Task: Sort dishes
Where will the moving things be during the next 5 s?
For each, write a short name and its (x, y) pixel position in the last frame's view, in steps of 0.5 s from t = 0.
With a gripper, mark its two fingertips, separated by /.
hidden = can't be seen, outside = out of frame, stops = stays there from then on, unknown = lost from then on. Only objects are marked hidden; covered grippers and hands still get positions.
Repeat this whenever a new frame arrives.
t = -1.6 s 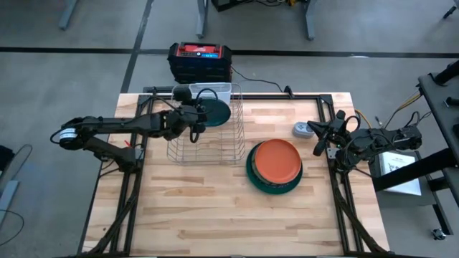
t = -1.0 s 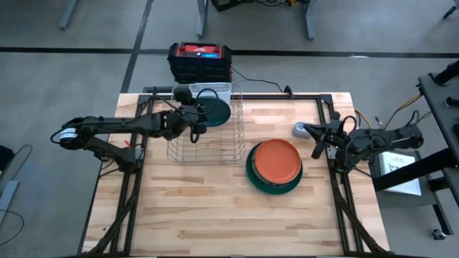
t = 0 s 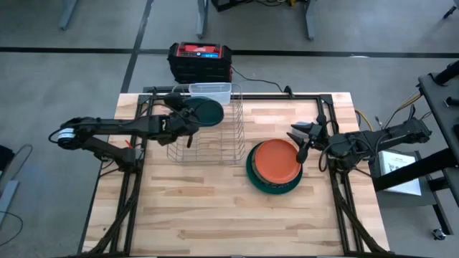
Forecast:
small dark green plate: (206, 113) (203, 117) (201, 121) (201, 121) (199, 120) (198, 120) (199, 115) (218, 114) (220, 113) (208, 107) (204, 114)
robot's left gripper: (186, 100)/(188, 105) (182, 102)/(184, 107) (197, 120)/(198, 124) (204, 127)/(206, 133) (205, 128)/(208, 137) (206, 132)/(208, 138) (207, 134)/(207, 135) (213, 132)/(213, 132) (204, 128)/(204, 128) (193, 115)/(193, 115) (191, 121)/(191, 122)

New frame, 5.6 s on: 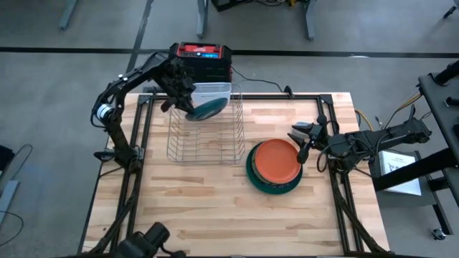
robot's left gripper: (194, 114)/(194, 114) (193, 118)/(193, 118) (194, 122)/(194, 122) (195, 122)/(195, 122) (196, 121)/(196, 122) (194, 118)/(193, 118) (190, 113)/(190, 114) (187, 110)/(187, 112) (183, 92)/(185, 95) (212, 116)/(209, 121) (223, 148)/(220, 154)
robot's right gripper: (288, 134)/(292, 127) (288, 133)/(292, 127) (289, 133)/(292, 127) (288, 133)/(292, 127) (289, 133)/(292, 127) (289, 133)/(292, 127) (288, 133)/(292, 127) (288, 133)/(292, 127) (288, 133)/(292, 127) (288, 134)/(292, 127) (283, 156)/(284, 150)

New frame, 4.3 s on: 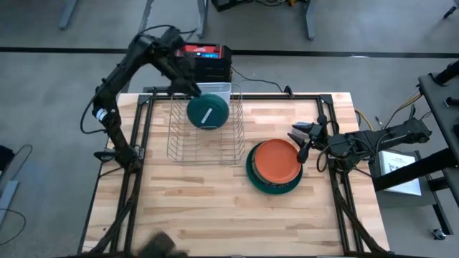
robot's left gripper: (200, 95)/(199, 98) (221, 142)/(218, 147) (219, 157)/(216, 163) (208, 143)/(207, 150) (204, 144)/(204, 150) (207, 151)/(206, 158) (209, 151)/(209, 158) (210, 143)/(213, 149) (211, 144)/(213, 151) (211, 144)/(213, 151) (203, 131)/(206, 136)
robot's right gripper: (288, 133)/(292, 126) (286, 143)/(289, 137) (279, 171)/(279, 165) (271, 183)/(272, 176) (270, 182)/(271, 179) (271, 182)/(271, 180) (270, 182)/(271, 178) (269, 179)/(270, 175) (269, 179)/(270, 176) (272, 179)/(272, 179) (283, 168)/(283, 168)

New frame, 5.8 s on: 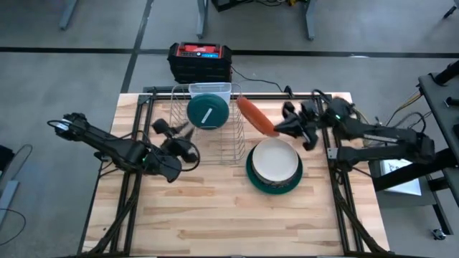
orange plate: (257, 116) (230, 114) (217, 118) (214, 119) (212, 120) (212, 121) (213, 121) (212, 121) (213, 123) (213, 125) (213, 127)
robot's left gripper: (189, 122)/(193, 127) (190, 129)/(194, 135) (172, 113)/(177, 118) (166, 109)/(171, 115) (173, 109)/(177, 115) (177, 115)/(179, 122) (184, 126)/(185, 133) (178, 125)/(180, 131) stops
robot's right gripper: (274, 128)/(274, 128) (248, 121)/(248, 121) (236, 117)/(236, 117) (224, 113)/(224, 113) (222, 116)/(222, 116) (221, 117)/(221, 117) (220, 119)/(220, 119) (220, 117)/(220, 117) (219, 120)/(219, 120) (220, 122)/(220, 122) (219, 126)/(219, 126)

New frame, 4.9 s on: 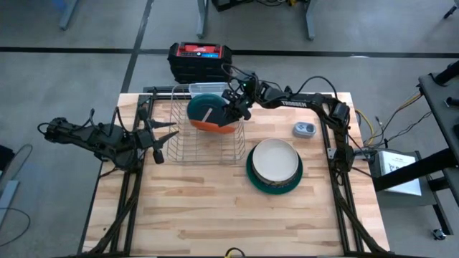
robot's left gripper: (176, 124)/(178, 131) (176, 124)/(178, 131) (176, 124)/(178, 131) (177, 124)/(179, 131) (177, 125)/(179, 131) (177, 124)/(179, 131) (185, 129)/(187, 136) (200, 137)/(202, 143) (206, 139)/(208, 145) (207, 138)/(209, 144) (210, 139)/(212, 146)
robot's right gripper: (219, 126)/(219, 126) (219, 128)/(219, 128) (219, 125)/(219, 125) (217, 114)/(217, 114) (215, 112)/(215, 111) (217, 113)/(216, 111) (234, 118)/(233, 115) (263, 126)/(263, 122) (276, 153)/(276, 149) (279, 173)/(279, 168) (280, 182)/(280, 177)

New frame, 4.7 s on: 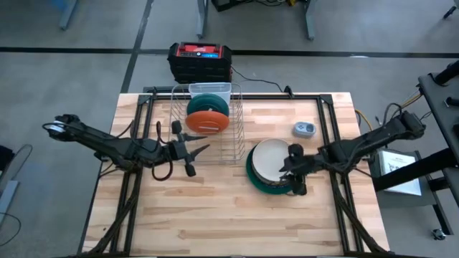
white plate: (275, 160) (278, 158) (280, 157) (283, 148) (275, 133) (251, 128) (233, 127) (222, 126) (212, 125) (212, 128) (213, 130)
robot's left gripper: (208, 138)/(210, 144) (213, 140)/(215, 147) (217, 142)/(219, 148) (216, 140)/(218, 147) (206, 127)/(210, 133) (201, 131)/(204, 137) (177, 119)/(182, 123) stops
robot's right gripper: (280, 178)/(280, 172) (280, 183)/(280, 177) (281, 179)/(281, 178) (286, 173)/(286, 173) (291, 146)/(291, 146) (274, 140)/(274, 140) (247, 129)/(247, 129) (230, 123)/(230, 123) (226, 123)/(226, 123) (226, 127)/(226, 127) (227, 128)/(227, 128)

